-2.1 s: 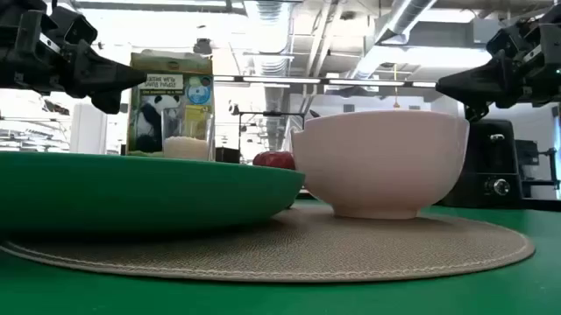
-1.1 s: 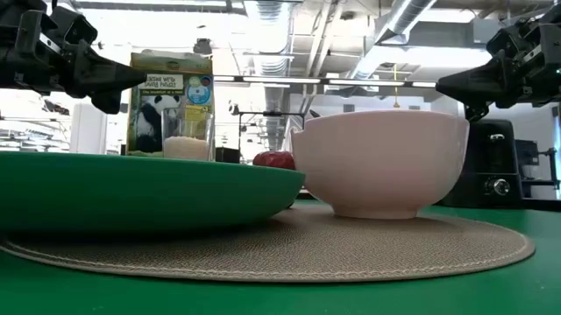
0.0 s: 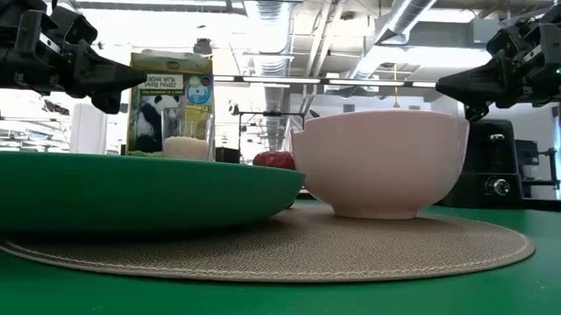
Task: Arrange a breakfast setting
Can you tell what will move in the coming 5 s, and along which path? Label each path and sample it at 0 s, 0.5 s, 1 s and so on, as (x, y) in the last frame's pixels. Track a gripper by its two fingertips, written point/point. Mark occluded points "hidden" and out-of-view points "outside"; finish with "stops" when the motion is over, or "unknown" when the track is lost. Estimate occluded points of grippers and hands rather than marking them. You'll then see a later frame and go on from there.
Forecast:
panda cereal box: (170, 118) (170, 118) (170, 118) (170, 118) (170, 118) (170, 118) (171, 120) (172, 124) (175, 126) (182, 117) (201, 81)
robot's left gripper: (146, 80)/(145, 80) (147, 64)/(146, 63) (150, 42)/(150, 42) (156, 6)/(156, 6) (160, 13)/(166, 5) (173, 33)/(184, 26) (176, 71)/(183, 73) (175, 111)/(177, 116) (176, 114)/(176, 115) (185, 101)/(185, 101) (194, 59)/(194, 59)

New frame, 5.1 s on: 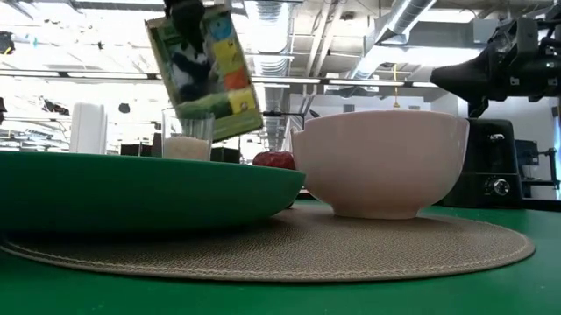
panda cereal box: (204, 74) (224, 38) (243, 12) (261, 0) (275, 0) (289, 0) (297, 0) (297, 0) (306, 0) (324, 0) (371, 0)
robot's left gripper: (199, 50)/(199, 50) (214, 13)/(214, 13) outside outside outside outside outside outside outside outside outside
robot's right gripper: (430, 77)/(429, 83) (423, 64)/(418, 83) (423, 52)/(418, 73) (418, 47)/(413, 73) (410, 27)/(406, 51) (395, 21)/(390, 47) (365, 17)/(363, 41) outside/(358, 18) outside/(359, 15) outside/(379, 17) (441, 4)/(428, 26)

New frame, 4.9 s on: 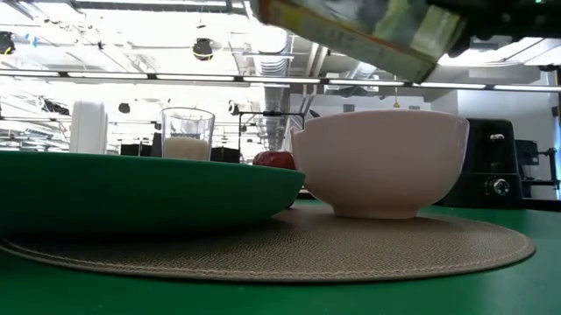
panda cereal box: (359, 0) (416, 0) (448, 12) (480, 25) (482, 37) (488, 45) (492, 39) (492, 39) (489, 36) (485, 38) (484, 29)
robot's right gripper: outside/(417, 20) outside/(467, 15) outside/(504, 9) (554, 2)/(524, 35) (557, 13)/(527, 45) (548, 28)/(521, 58) (555, 6)/(526, 39) (544, 19)/(517, 49) outside/(521, 28) (538, 6)/(512, 36) outside/(507, 27)

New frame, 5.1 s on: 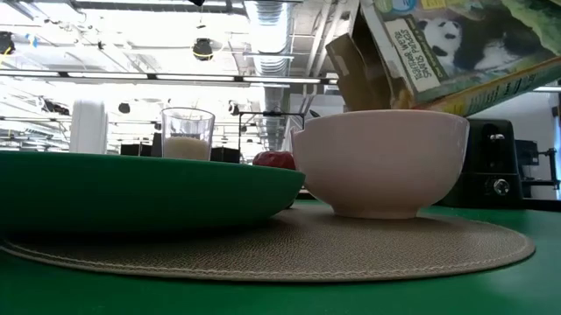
panda cereal box: (484, 26) (482, 26) (478, 25) (479, 22) (480, 8) (470, 0) (456, 0) hidden hidden hidden hidden
robot's right gripper: outside/(507, 26) outside/(500, 21) outside/(494, 20) outside/(496, 18) outside/(511, 2) outside outside outside outside outside outside

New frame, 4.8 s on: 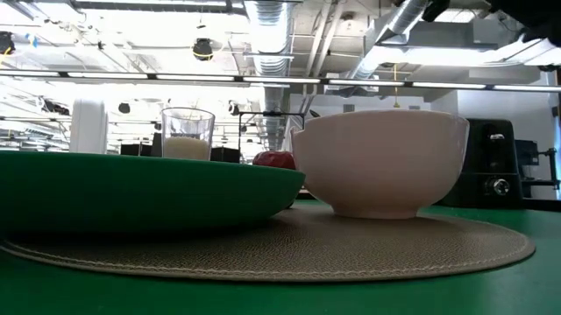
panda cereal box: hidden hidden hidden hidden hidden hidden hidden hidden (185, 18) (164, 61) (154, 94)
robot's left gripper: outside outside outside outside outside outside outside outside (168, 8)/(177, 8) (148, 65)/(158, 67) (143, 107)/(152, 109)
robot's right gripper: outside outside outside outside outside outside outside outside/(379, 1) outside/(400, 10) outside/(412, 11) outside/(417, 5)

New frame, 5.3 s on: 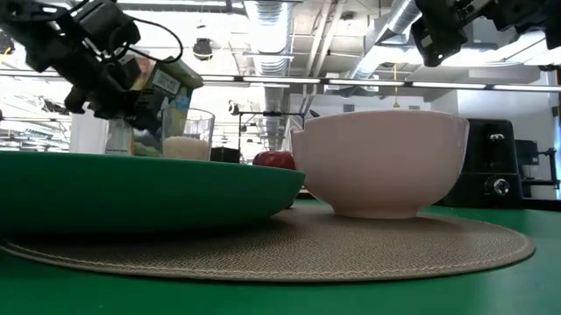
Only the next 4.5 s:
robot's left gripper: (138, 122)/(147, 124) (129, 127)/(141, 129) (125, 126)/(148, 129) (128, 129)/(152, 133) (126, 129)/(156, 131) (147, 94)/(174, 92) (152, 57)/(177, 55) (163, 28)/(185, 16) outside outside
robot's right gripper: outside/(416, 6) outside/(415, 6) outside/(415, 6) outside/(413, 7) outside/(410, 9) outside/(411, 9) outside/(411, 9) outside/(412, 12) outside/(383, 8) outside/(374, 31)

